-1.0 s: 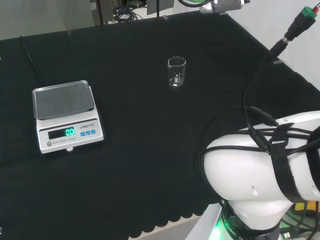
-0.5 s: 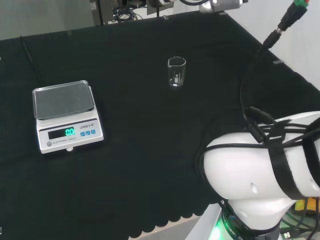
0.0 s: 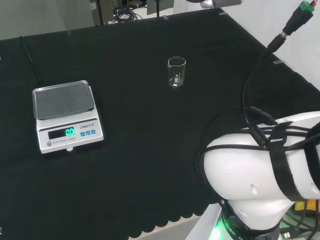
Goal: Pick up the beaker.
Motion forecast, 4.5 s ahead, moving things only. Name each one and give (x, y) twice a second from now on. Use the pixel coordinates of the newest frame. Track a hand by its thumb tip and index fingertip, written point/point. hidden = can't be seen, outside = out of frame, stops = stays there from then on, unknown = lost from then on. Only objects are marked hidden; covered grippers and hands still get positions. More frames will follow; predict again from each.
white and black robot hand: outside outside (153, 36)/(189, 35) (163, 48)/(196, 47) (166, 60)/(197, 59) (166, 62)/(195, 62) (166, 70)/(194, 68) (163, 74)/(190, 73) (169, 79)/(186, 76) (166, 76)/(185, 73)

